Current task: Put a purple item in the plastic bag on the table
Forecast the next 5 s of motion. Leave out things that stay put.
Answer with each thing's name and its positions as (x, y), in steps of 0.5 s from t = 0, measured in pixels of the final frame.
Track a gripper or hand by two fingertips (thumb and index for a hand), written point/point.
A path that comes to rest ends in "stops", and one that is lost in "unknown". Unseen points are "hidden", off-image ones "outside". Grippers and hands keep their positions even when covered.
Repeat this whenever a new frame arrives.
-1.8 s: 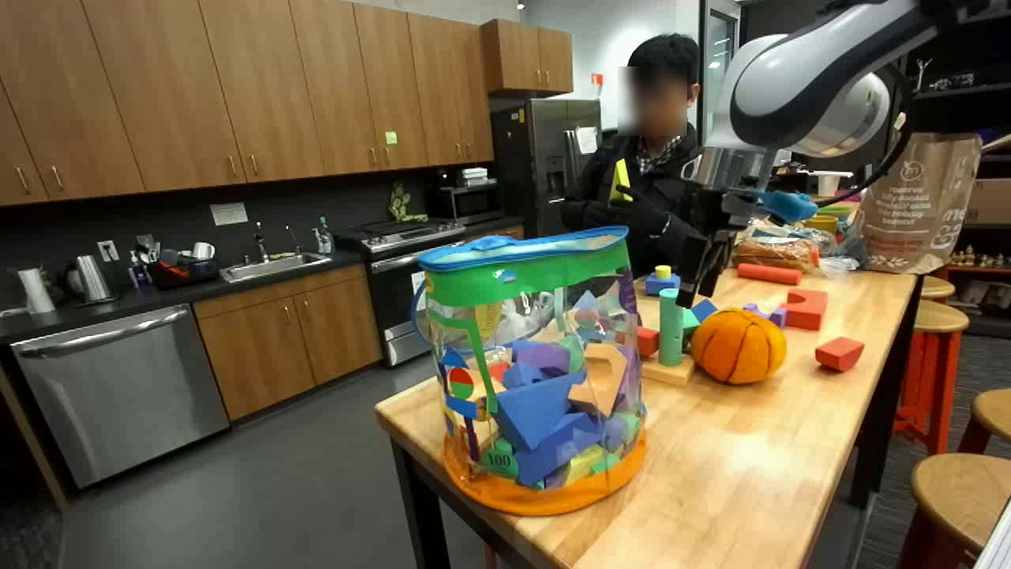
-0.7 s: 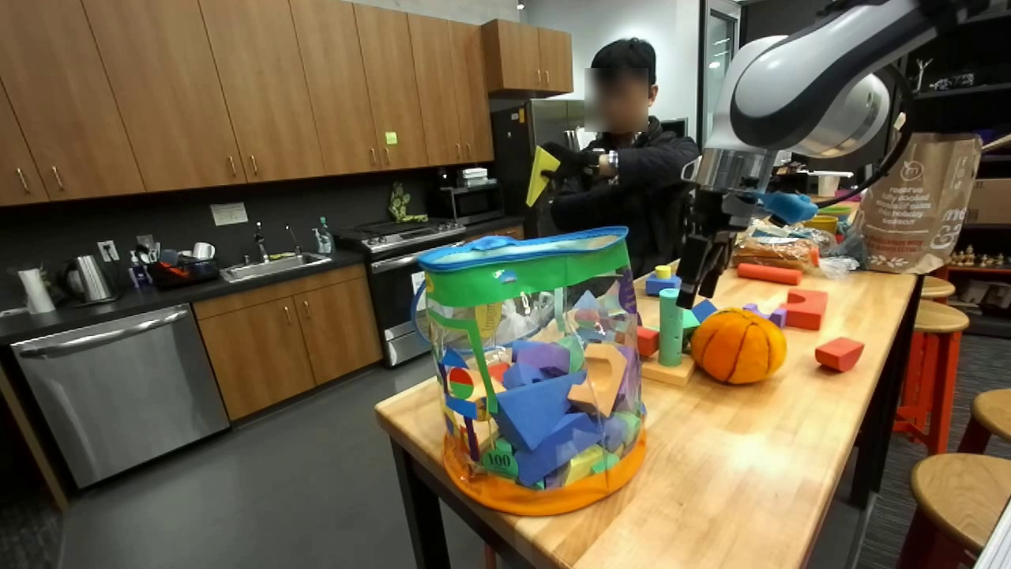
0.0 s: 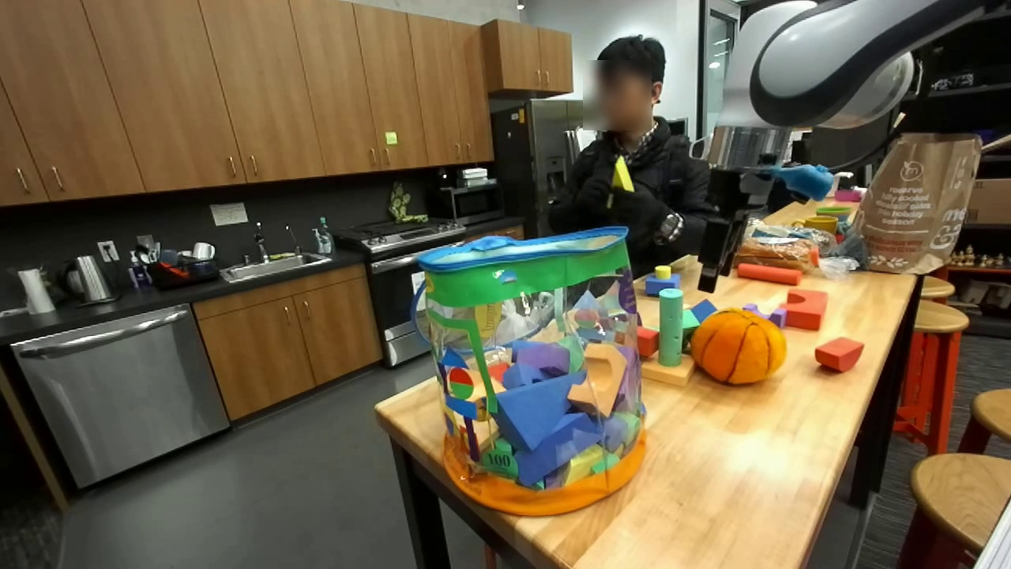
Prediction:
yellow triangular block: (622, 179) (651, 208) (653, 205) (651, 214) (647, 218) (642, 217) (635, 212) (630, 209) (626, 213) stops
gloved hand on the right: (627, 191)/(613, 188) (648, 218)/(626, 213) (651, 217)/(632, 209) (651, 225)/(634, 214) (649, 228)/(631, 216) (646, 228)/(628, 219) (645, 226)/(626, 220) (645, 227)/(625, 222) stops
gripper: (720, 277)/(706, 292) (715, 221)/(703, 240) (679, 154)/(669, 180) (612, 150)/(609, 183) (572, 189)/(573, 224) (572, 190)/(572, 226) (553, 199)/(554, 235) (542, 246)/(548, 281) (548, 280)/(557, 313) (540, 241)/(544, 273) (528, 263)/(531, 298)

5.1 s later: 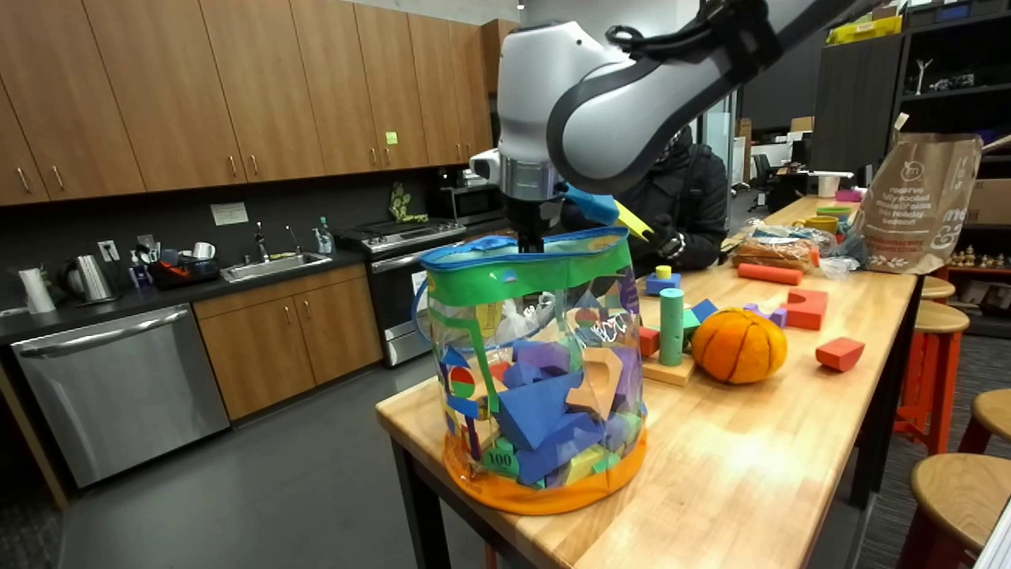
purple foam block: (540, 357) (540, 357) (540, 357) (540, 357) (540, 357) (540, 357) (540, 357) (540, 355) (541, 342) (545, 291) (550, 232)
yellow triangular block: (626, 218) (623, 217) (616, 214) (613, 210) (612, 211) (611, 211) (610, 212) hidden (624, 215) (660, 229) hidden
gloved hand on the right: (645, 236)/(627, 229) (644, 234)/(627, 229) (641, 227)/(624, 227) (638, 226)/(621, 224) (636, 226)/(619, 223) (635, 226)/(617, 222) (633, 226)/(615, 221) (632, 226)/(614, 221) (637, 229)/(619, 225) (667, 237)/(647, 244) (657, 248)/(639, 252)
gripper: (527, 273)/(530, 307) (528, 296)/(531, 330) (544, 314)/(548, 345) (532, 314)/(536, 343) (534, 321)/(537, 350) (538, 334)/(540, 365) (547, 339)/(549, 373) (548, 346)/(550, 372) (546, 348)/(547, 364) (550, 292)/(552, 308) (549, 235)/(550, 251)

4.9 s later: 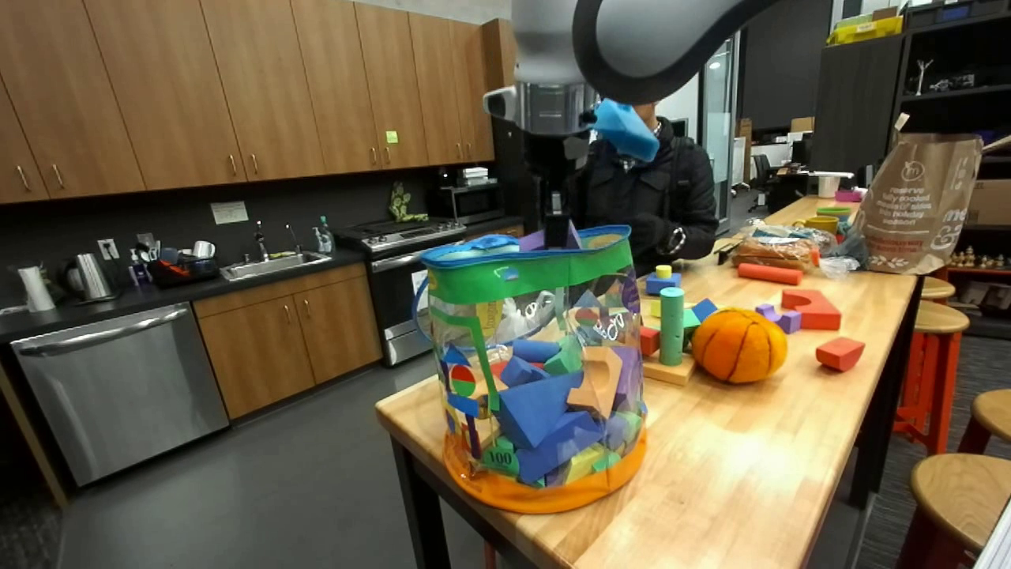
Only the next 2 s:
purple foam block: (550, 243) (550, 201) (572, 176) (613, 171) (624, 207)
gloved hand on the right: (659, 245)/(640, 248) (652, 258)/(636, 264) stops
gripper: (552, 249)/(553, 265) (545, 200)/(543, 217) (574, 177)/(569, 193) (616, 174)/(607, 188) (628, 210)/(617, 222)

